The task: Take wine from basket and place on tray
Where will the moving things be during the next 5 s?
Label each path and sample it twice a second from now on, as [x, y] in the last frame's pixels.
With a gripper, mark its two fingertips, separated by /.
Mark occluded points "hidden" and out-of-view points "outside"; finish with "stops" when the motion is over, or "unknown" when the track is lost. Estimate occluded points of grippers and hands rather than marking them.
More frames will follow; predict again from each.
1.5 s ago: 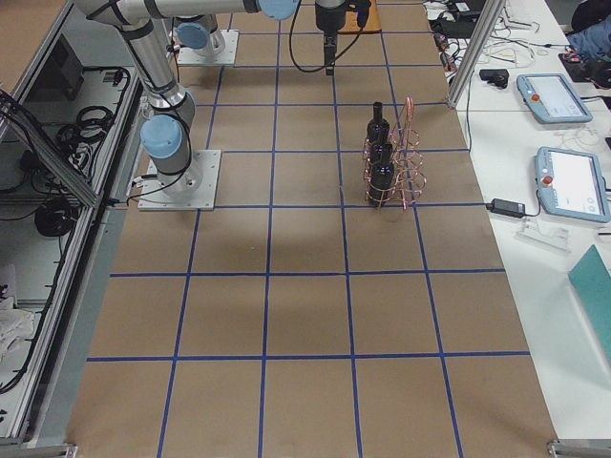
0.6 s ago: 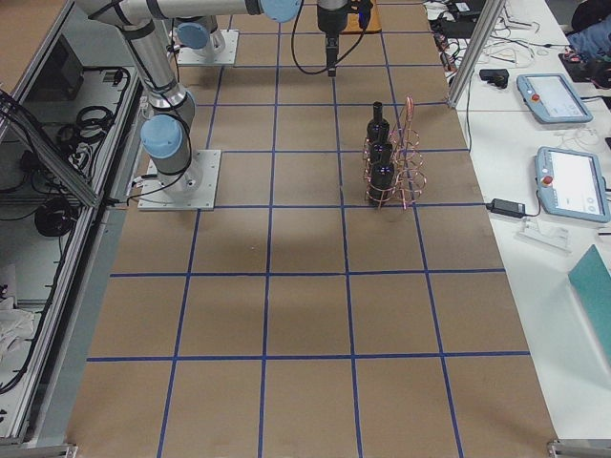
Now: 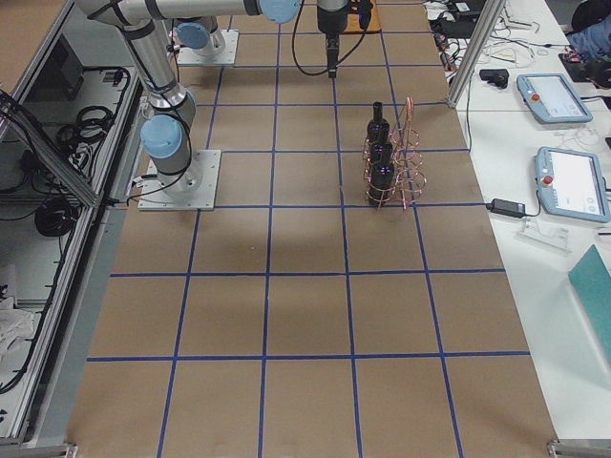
robot's right gripper: [333, 57]/[333, 77] [336, 59]/[337, 79] [350, 80]/[354, 100] [371, 104]/[377, 122] [381, 117]/[387, 134] [382, 123]/[387, 137] [379, 126]/[384, 139] [376, 131]/[379, 139] [376, 134]/[378, 139] [378, 135]/[378, 135] [378, 124]/[384, 140]

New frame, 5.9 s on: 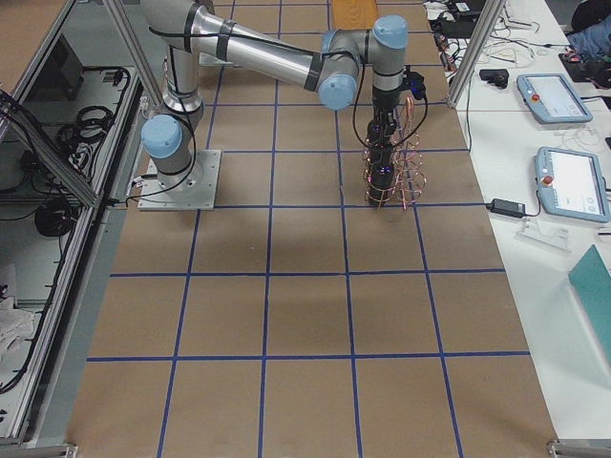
dark wine bottle: [381, 158] [382, 150] [384, 141] [377, 130] [361, 118] [348, 106] [347, 94] [343, 81] [337, 66] [328, 65] [319, 65]
robot's right gripper: [382, 130]/[386, 140] [383, 131]/[385, 138] [387, 121]/[390, 128] [379, 103]/[382, 110] [360, 84]/[362, 91] [349, 73]/[351, 81] [349, 64]/[350, 70] [347, 48]/[347, 54] [338, 37]/[338, 43] [326, 34]/[326, 40] [315, 36]/[315, 41]

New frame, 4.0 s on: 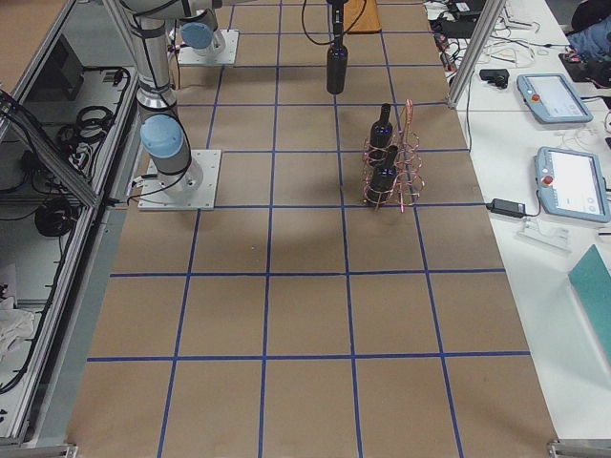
dark wine bottle: [336, 65] [327, 65] [319, 65] [310, 65] stops
robot's left gripper: outside outside outside outside outside outside outside outside [314, 11]/[314, 25] [315, 25]/[314, 39] [310, 32]/[310, 45]
robot's right gripper: [337, 36]/[337, 42] [325, 34]/[325, 40] [315, 36]/[314, 42] [312, 40]/[311, 45] [310, 40]/[309, 46] [308, 31]/[307, 44] [319, 21]/[316, 38] [340, 38]/[340, 57] [345, 48]/[346, 66] [340, 53]/[345, 70] [338, 55]/[343, 72]

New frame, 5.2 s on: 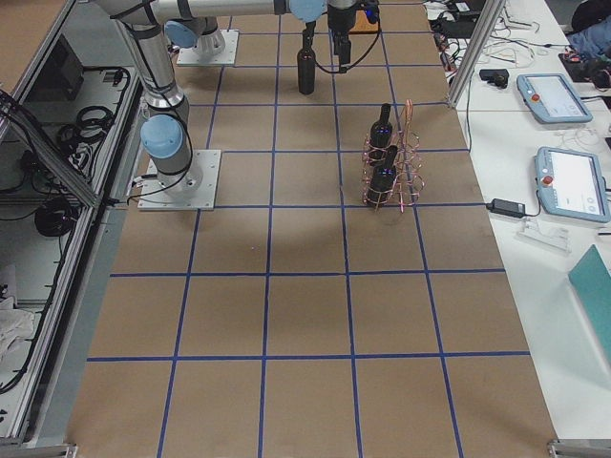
dark wine bottle: [306, 67] [305, 67] [307, 61] [313, 45] hidden hidden hidden hidden [355, 5] stops
robot's left gripper: [310, 32]/[309, 45] [308, 36]/[308, 46] [304, 38]/[304, 43] [311, 22]/[310, 27] outside outside outside stops

